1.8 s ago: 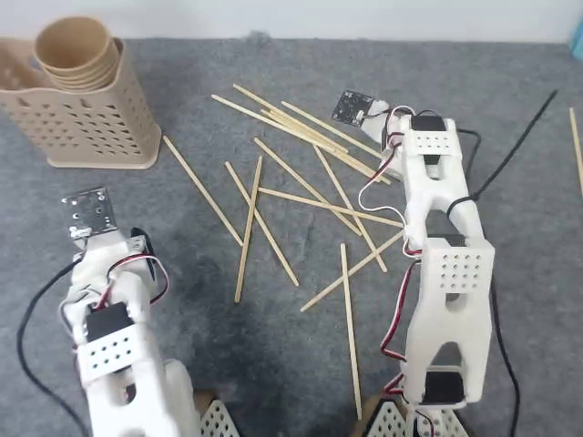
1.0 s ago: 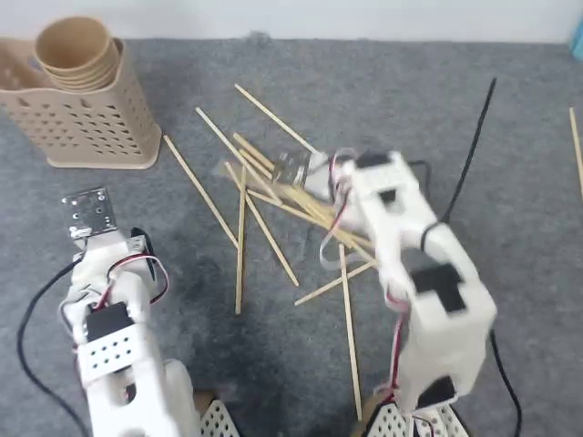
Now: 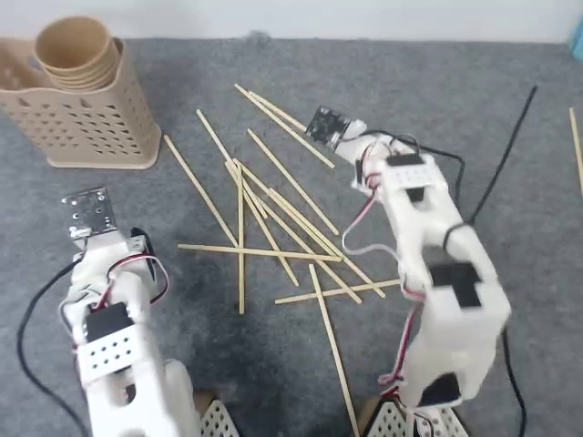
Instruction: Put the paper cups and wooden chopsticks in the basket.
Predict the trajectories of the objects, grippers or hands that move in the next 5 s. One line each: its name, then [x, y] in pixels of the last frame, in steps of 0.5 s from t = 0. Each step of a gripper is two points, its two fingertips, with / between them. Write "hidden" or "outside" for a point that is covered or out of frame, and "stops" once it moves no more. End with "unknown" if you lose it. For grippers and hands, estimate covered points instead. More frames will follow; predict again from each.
wooden chopstick: [285, 208] [285, 208] [285, 208] [285, 208] [285, 208] [285, 208] [284, 209] [279, 212] [274, 215] stops
wooden chopstick: [308, 249] [308, 249] [308, 249] [308, 249] [308, 249] [308, 249] [307, 250] [301, 254] [296, 259] stops
wooden chopstick: [353, 289] [353, 289] [353, 289] [353, 289] [353, 289] [353, 289] [353, 290] [354, 299] [354, 307] stops
wooden chopstick: [232, 164] [232, 164] [232, 164] [232, 164] [232, 164] [232, 164] [230, 165] [220, 170] [210, 175] stops
wooden chopstick: [284, 126] [284, 126] [268, 142] [268, 142] [268, 142] [258, 148] [250, 153] stops
wooden chopstick: [302, 128] [320, 140] [294, 176] [262, 172] [303, 137] [286, 162] [270, 188] [261, 213] [253, 238] [250, 248] [250, 249]
wooden chopstick: [292, 181] [292, 181] [292, 181] [292, 182] [292, 182] [287, 186] [283, 191] [280, 200] [278, 209] stops
wooden chopstick: [327, 243] [327, 243] [327, 243] [327, 243] [327, 243] [327, 243] [326, 244] [321, 251] [316, 258] stops
left gripper: [146, 264]/[137, 268] [146, 264]/[137, 268] [146, 264]/[137, 268] [146, 264]/[137, 268] [146, 264]/[137, 268] [146, 264]/[137, 268] [145, 264]/[136, 268] [144, 264]/[135, 268] [143, 265]/[134, 268] [120, 275]/[111, 279] [83, 292]/[75, 296]
right gripper: [366, 177]/[373, 169] [372, 178]/[377, 171] [345, 200]/[350, 193] [332, 205]/[337, 198] [360, 176]/[365, 168] [342, 193]/[347, 186] [326, 207]/[331, 200] [318, 209]/[324, 201] [310, 211]/[318, 203] [303, 208]/[312, 201] [296, 202]/[307, 197]

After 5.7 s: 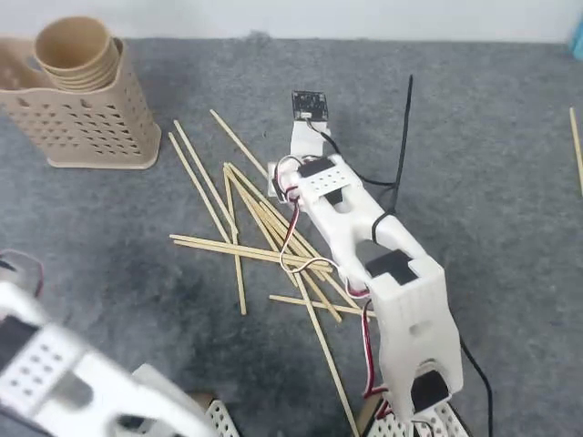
wooden chopstick: [201, 190] [201, 190] [201, 190] [196, 194] [190, 197] stops
wooden chopstick: [261, 225] [261, 225] [261, 225] [258, 239] [254, 252] [252, 258] stops
wooden chopstick: [235, 240] [235, 240] [235, 240] [228, 244] [221, 248] stops
wooden chopstick: [252, 256] [252, 256] [252, 256] [247, 261] [241, 266] stops
wooden chopstick: [271, 217] [271, 217] [271, 217] [261, 230] [250, 244] [246, 249] stops
wooden chopstick: [206, 177] [206, 177] [206, 177] [199, 182] [193, 188] stops
wooden chopstick: [251, 157] [252, 158] [252, 160] [243, 173] [233, 185] [230, 190] stops
wooden chopstick: [250, 250] [250, 250] [250, 250] [242, 254] [234, 258] stops
wooden chopstick: [277, 213] [277, 213] [277, 213] [270, 223] [264, 234] [261, 238] stops
left gripper: [31, 315]/[24, 320] outside outside outside outside outside outside [63, 229]/[55, 235] [122, 240]/[113, 246] [132, 253]/[123, 259] [134, 255]/[125, 260]
right gripper: [287, 193]/[301, 190] [276, 186]/[290, 183] [266, 179]/[279, 177] [250, 192]/[262, 187] [234, 204]/[245, 198] [240, 209]/[252, 203] [347, 212]/[361, 209] [508, 198]/[527, 202] [569, 191]/[581, 197] [577, 194]/[581, 198] [567, 187]/[577, 189]

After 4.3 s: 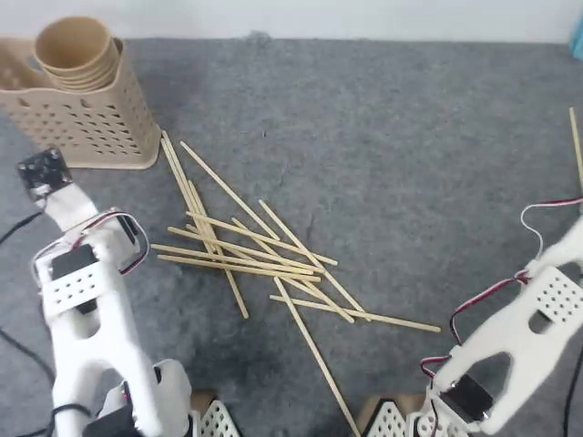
wooden chopstick: [578, 161] [569, 164] [571, 165] [542, 173] [498, 170] [413, 198] [363, 257] [355, 277] stops
left gripper: [130, 252]/[121, 258] [134, 255]/[125, 260] [134, 255]/[125, 260] [134, 255]/[125, 260] [134, 255]/[125, 260] [134, 255]/[125, 260] [134, 255]/[125, 260] [127, 243]/[117, 249] [106, 182]/[90, 194] [86, 91]/[60, 109] [106, 60]/[77, 77]
right gripper: [581, 197]/[581, 202] [567, 189]/[578, 191] [567, 184]/[576, 186] [537, 190]/[546, 192] [493, 185]/[502, 186] [414, 214]/[423, 211] [374, 279]/[383, 273] [384, 288]/[397, 283] [403, 288]/[418, 286] [417, 293]/[432, 292] [415, 295]/[430, 294]

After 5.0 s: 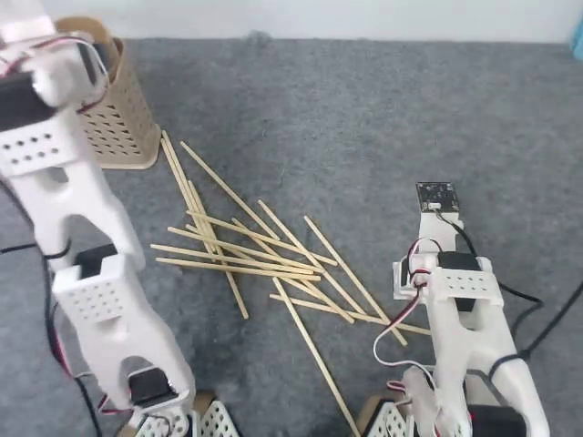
beige plastic basket: [75, 104] [75, 104] [74, 107] [74, 112] [97, 96] [176, 73] [232, 106] [268, 114] [281, 118] [286, 119] [286, 119]
stack of paper cups: [81, 64] [81, 64] [83, 68] [85, 73] [102, 63] [173, 45] [250, 76] [298, 88] [310, 91] [315, 93] [315, 93]
left gripper: [106, 60]/[77, 77] [128, 70]/[93, 80] [127, 83]/[103, 87] [127, 87]/[117, 89] [149, 73]/[139, 77] [219, 57]/[209, 60] [281, 100]/[271, 98] [329, 115]/[312, 111] [365, 111]/[314, 102] [330, 66]/[266, 70] [258, 53]/[200, 66]

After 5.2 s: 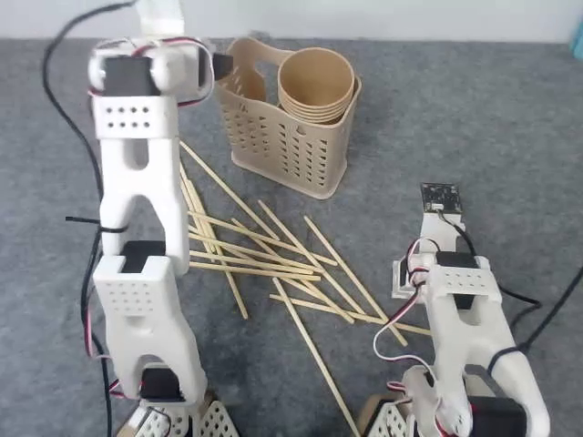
beige plastic basket: [286, 119] [299, 127] [313, 134] [321, 138] stops
stack of paper cups: [315, 93] [331, 98] [346, 103] [355, 106] stops
wooden chopstick: [355, 280] [355, 280] [355, 280] [355, 280] [355, 280] [355, 280] [355, 280] [353, 280] [339, 279] [321, 257] [284, 125]
left gripper: [231, 64]/[179, 76] [245, 83]/[206, 92] [258, 102]/[233, 107] [267, 105]/[240, 111] [223, 116]/[183, 130] [108, 175]/[77, 198] [148, 273]/[133, 279] [131, 276]/[118, 284] stops
right gripper: [414, 296]/[429, 295] [414, 296]/[429, 295] [414, 296]/[429, 295] [414, 296]/[429, 295] [412, 297]/[427, 295] [404, 300]/[421, 297] [370, 288]/[390, 278] [321, 270]/[344, 255] [314, 261]/[322, 255] [294, 234]/[302, 228] [268, 88]/[276, 85]

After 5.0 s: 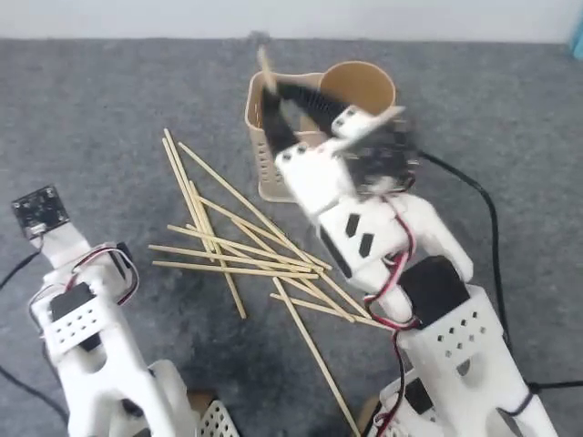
wooden chopstick: [284, 125] [296, 113] [309, 102] [316, 95] stops
wooden chopstick: [235, 269] [235, 269] [235, 269] [235, 269] [235, 269] [235, 269] [224, 272] [221, 307] stops
wooden chopstick: [245, 248] [245, 248] [245, 248] [245, 248] [245, 248] [245, 248] [245, 248] [245, 248] [245, 248] [244, 251] [239, 264]
wooden chopstick: [230, 259] [230, 259] [230, 259] [230, 259] [230, 259] [230, 259] [225, 266] [216, 296] stops
left gripper: [131, 276]/[118, 284] [131, 276]/[118, 284] [131, 276]/[118, 284] [138, 276]/[125, 284] [156, 276]/[143, 284] [173, 276]/[160, 283] [178, 256]/[167, 262] [187, 243]/[173, 249] [194, 210]/[173, 223] [214, 220]/[187, 241] [209, 243]/[194, 252]
right gripper: [268, 88]/[276, 85] [286, 69]/[305, 65] [305, 50]/[335, 45] [326, 86]/[360, 78] [351, 203]/[379, 191] [375, 320]/[397, 304] [381, 319]/[400, 306] stops

